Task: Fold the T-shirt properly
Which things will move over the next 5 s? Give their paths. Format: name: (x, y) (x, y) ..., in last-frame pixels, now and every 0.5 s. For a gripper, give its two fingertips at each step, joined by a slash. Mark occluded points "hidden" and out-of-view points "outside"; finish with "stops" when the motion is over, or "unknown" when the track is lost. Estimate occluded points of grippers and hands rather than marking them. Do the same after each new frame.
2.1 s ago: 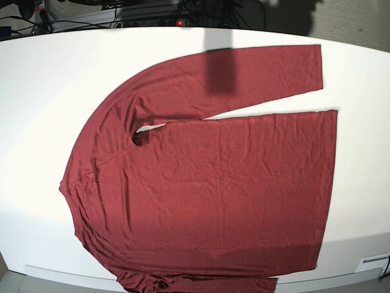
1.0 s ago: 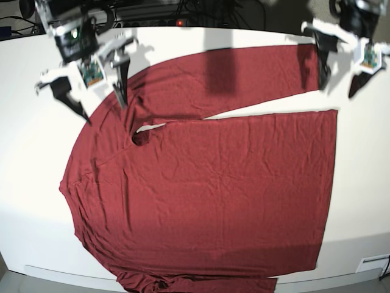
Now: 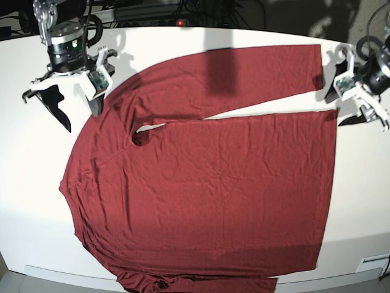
robot's left gripper: (340, 119)/(329, 98) (322, 122)/(316, 104) (323, 122)/(317, 104) (322, 100)/(322, 100) (323, 106)/(322, 99) (329, 113)/(325, 100) (327, 114)/(323, 102) (296, 116)/(291, 103) (325, 116)/(320, 103) (322, 106)/(322, 106) (322, 107)/(322, 106)
robot's right gripper: (102, 108)/(78, 125) (103, 109)/(78, 126) (109, 105)/(85, 123) (119, 108)/(93, 125) (122, 122)/(94, 138) (120, 120)/(92, 136) (120, 120)/(93, 136) (119, 120)/(92, 135) (118, 118)/(91, 133) (118, 117)/(91, 132) (134, 145)/(109, 152)

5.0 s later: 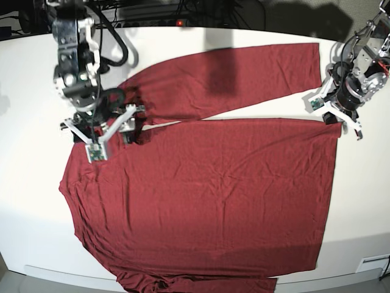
red long-sleeved T-shirt: (203, 175) (203, 175) (203, 175) (203, 175) (203, 176) (202, 181) (200, 187) (199, 194) (197, 198) stops
robot's left gripper: (322, 107)/(322, 106) (322, 107)/(322, 106) (322, 107)/(322, 106) (322, 107)/(322, 106) (321, 107)/(321, 107) (328, 124)/(328, 123) (318, 152)/(318, 152) (328, 166)/(328, 166) (317, 180)/(317, 180) (319, 191)/(318, 191) (317, 192)/(317, 192)
robot's right gripper: (134, 145)/(109, 152) (154, 150)/(135, 156) (146, 145)/(130, 150) (138, 145)/(137, 145) (136, 152)/(135, 152) (136, 173)/(135, 173) (135, 191)/(134, 191) (134, 203)/(133, 203) (133, 217)/(132, 217) (135, 216)/(134, 216) (142, 223)/(141, 223)

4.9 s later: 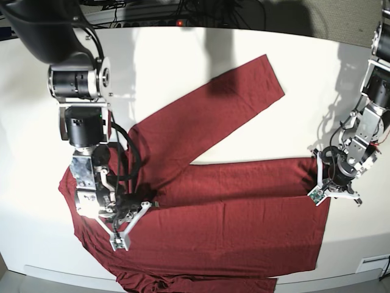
robot's left gripper: (317, 192)/(317, 192) (318, 198)/(317, 197) (323, 201)/(323, 201) (319, 201)/(319, 200) (319, 201)/(318, 200) (322, 211)/(311, 199) (323, 220)/(312, 208) (325, 220)/(313, 207) (331, 225)/(317, 214) (323, 230)/(310, 219) (326, 220)/(310, 210)
robot's right gripper: (140, 222)/(139, 222) (140, 224)/(139, 225) (139, 229)/(138, 229) (139, 233)/(138, 234) (146, 236)/(125, 241) (147, 238)/(125, 242) (150, 250)/(128, 250) (138, 265)/(120, 257) (143, 259)/(126, 254) (144, 259)/(126, 254) (136, 210)/(118, 220)

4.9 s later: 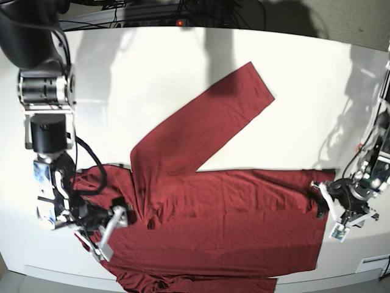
robot's left gripper: (331, 225)/(315, 216) (304, 165)/(287, 151) (258, 91)/(240, 78) (254, 99)/(237, 88) (285, 104)/(271, 91) (293, 106)/(278, 93) (278, 93)/(261, 81) (273, 82)/(272, 81) stops
robot's right gripper: (140, 224)/(121, 231) (121, 176)/(104, 192) (115, 165)/(99, 182) (118, 167)/(102, 183) (118, 167)/(102, 184) (118, 167)/(102, 184) (118, 167)/(102, 183) (124, 167)/(107, 184) (149, 166)/(130, 178) (129, 169)/(113, 179) (133, 163)/(117, 172)

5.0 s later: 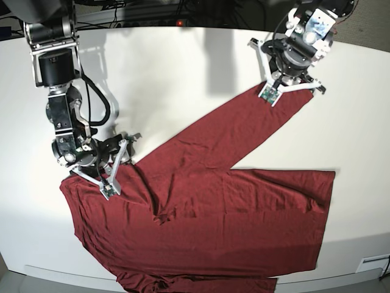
red long-sleeved T-shirt: (202, 208) (203, 210) (202, 214) (201, 220) (201, 222) (201, 222) (202, 222) (201, 223) (200, 225) stops
robot's left gripper: (272, 83)/(272, 83) (276, 86)/(276, 86) (287, 107)/(287, 107) (292, 164)/(291, 164) (287, 177)/(286, 176) (287, 176)/(287, 176) (287, 176)/(287, 175) (290, 200)/(290, 199) (305, 213)/(305, 213) (312, 203)/(312, 203) (314, 207)/(313, 207)
robot's right gripper: (133, 163)/(117, 172) (124, 175)/(124, 176) (124, 201)/(123, 201) (121, 212)/(121, 212) (127, 196)/(112, 204) (134, 180)/(126, 184) (131, 192)/(131, 192) (128, 214)/(128, 214) (123, 231)/(123, 231) (132, 243)/(132, 243) (136, 249)/(136, 249)

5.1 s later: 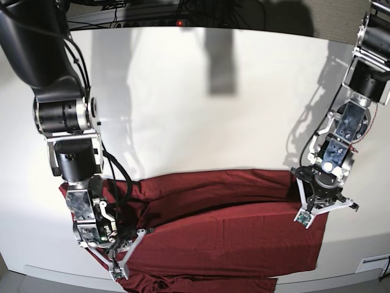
red long-sleeved T-shirt: (199, 228) (199, 228) (199, 228) (199, 228) (199, 228) (199, 228) (200, 225) (203, 216) (206, 200) (204, 178) (201, 148)
robot's left gripper: (314, 207)/(313, 207) (314, 206)/(314, 206) (311, 217)/(311, 216) (322, 230)/(307, 219) (304, 221)/(287, 214) (305, 192)/(288, 191) (303, 176)/(287, 175) (310, 166)/(294, 165) (315, 138)/(298, 135) (316, 114)/(299, 109) (313, 73)/(295, 65)
robot's right gripper: (134, 249)/(134, 249) (135, 259)/(120, 261) (134, 253)/(120, 255) (134, 253)/(119, 254) (129, 224)/(115, 226) (120, 199)/(106, 201) (122, 184)/(108, 188) (127, 165)/(114, 169) (132, 131)/(118, 136) (122, 96)/(107, 101) (121, 59)/(106, 65)

